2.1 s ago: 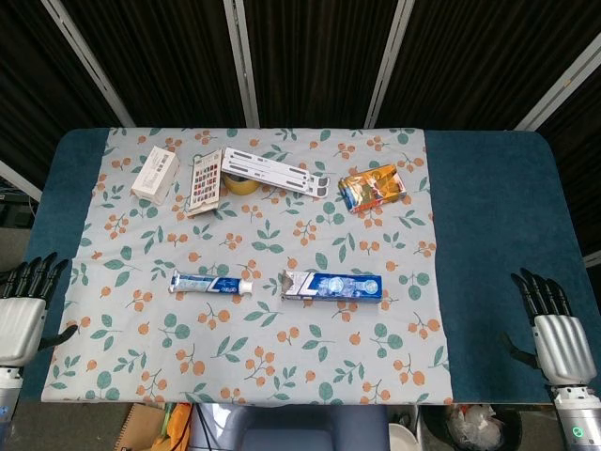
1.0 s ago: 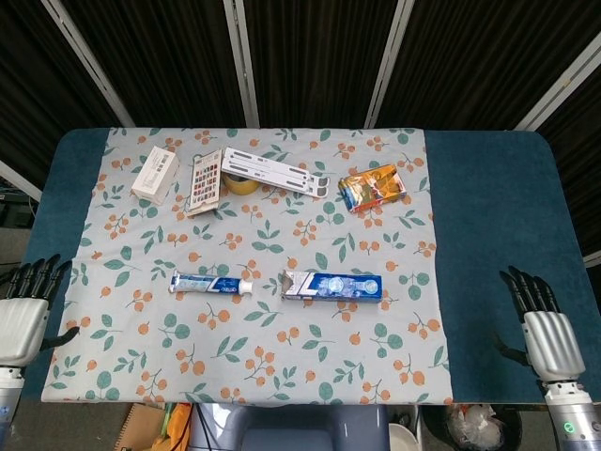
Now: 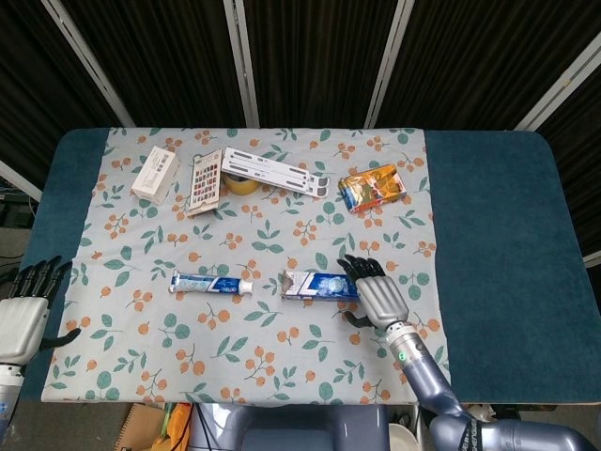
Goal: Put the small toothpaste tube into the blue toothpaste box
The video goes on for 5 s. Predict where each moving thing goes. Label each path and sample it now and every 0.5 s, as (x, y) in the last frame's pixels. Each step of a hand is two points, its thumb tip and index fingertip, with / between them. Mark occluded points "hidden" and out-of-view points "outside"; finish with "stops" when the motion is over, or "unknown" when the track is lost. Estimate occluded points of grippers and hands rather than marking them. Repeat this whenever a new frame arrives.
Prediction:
small toothpaste tube: (210, 284) (210, 284) (210, 284) (210, 284) (210, 284) (210, 284) (211, 284) (208, 269) (195, 224) (243, 220) (283, 238)
blue toothpaste box: (332, 287) (332, 287) (332, 286) (346, 287) (364, 289) (374, 290) (378, 286) (380, 285) (380, 287) (374, 294) (373, 296)
left robot hand: (80, 330)/(71, 262) (82, 331)/(73, 262) (84, 330)/(76, 262) (86, 327)/(80, 261) (124, 307)/(129, 253) (173, 292)/(188, 251) (201, 297)/(216, 262) (200, 278)/(214, 248) (191, 230)/(203, 202) (240, 229)/(259, 205) (283, 248)/(307, 228)
right robot hand: (345, 312)/(338, 259) (341, 303)/(335, 252) (340, 304)/(340, 272) (356, 306)/(357, 274) (375, 310)/(378, 277) (384, 311)/(387, 277) (387, 308)/(391, 273) (389, 307)/(393, 272) (389, 309)/(393, 274) (384, 316)/(387, 281) (382, 317)/(386, 282)

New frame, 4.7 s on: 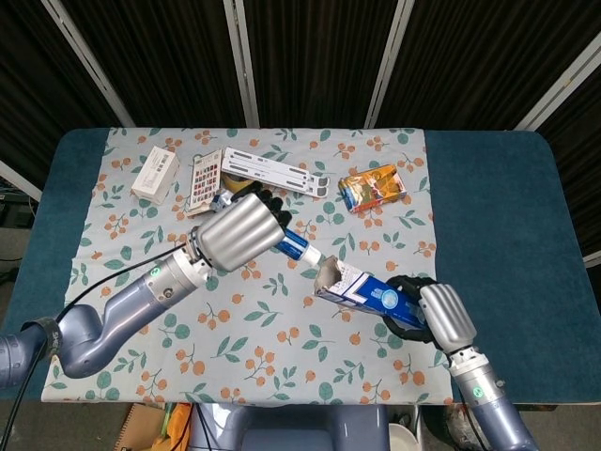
small toothpaste tube: (269, 228) (292, 244) (319, 255) (350, 253) (359, 249) (354, 248) (368, 229) (424, 184) (514, 140) hidden hidden
blue toothpaste box: (374, 294) (373, 297) (374, 294) (383, 284) (393, 272) (396, 267) (403, 257) (445, 222) (521, 188) (580, 207) (594, 201)
left robot hand: (267, 239)/(288, 217) (294, 255)/(319, 236) (329, 268)/(355, 260) (329, 248)/(380, 216) (342, 246)/(390, 215) (352, 244)/(396, 214) (276, 243)/(320, 198) (153, 258)/(193, 202) (90, 277)/(112, 229) (86, 293)/(104, 247) (86, 297)/(103, 250)
right robot hand: (383, 316)/(387, 281) (381, 319)/(385, 283) (381, 317)/(387, 281) (381, 307)/(394, 270) (401, 302)/(408, 259) (411, 301)/(417, 255) (415, 278)/(422, 246) (458, 244)/(470, 214) (525, 220)/(550, 194) outside outside

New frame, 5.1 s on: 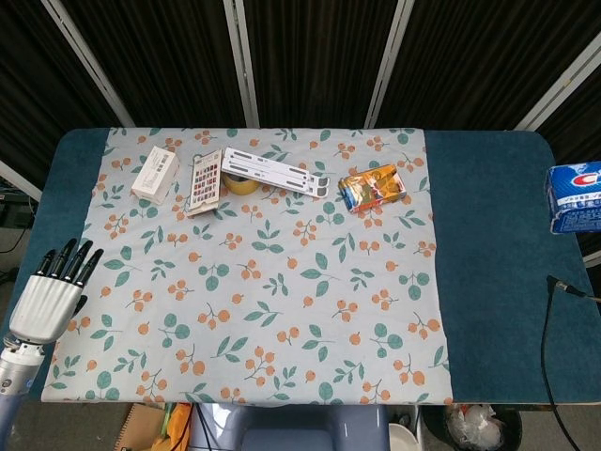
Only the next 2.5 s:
blue toothpaste box: (593, 195) (570, 216) (483, 266) (422, 308) (398, 327) (380, 331)
right robot hand: outside outside outside (416, 320)/(429, 287) (400, 344)/(401, 302) (391, 353)/(383, 300)

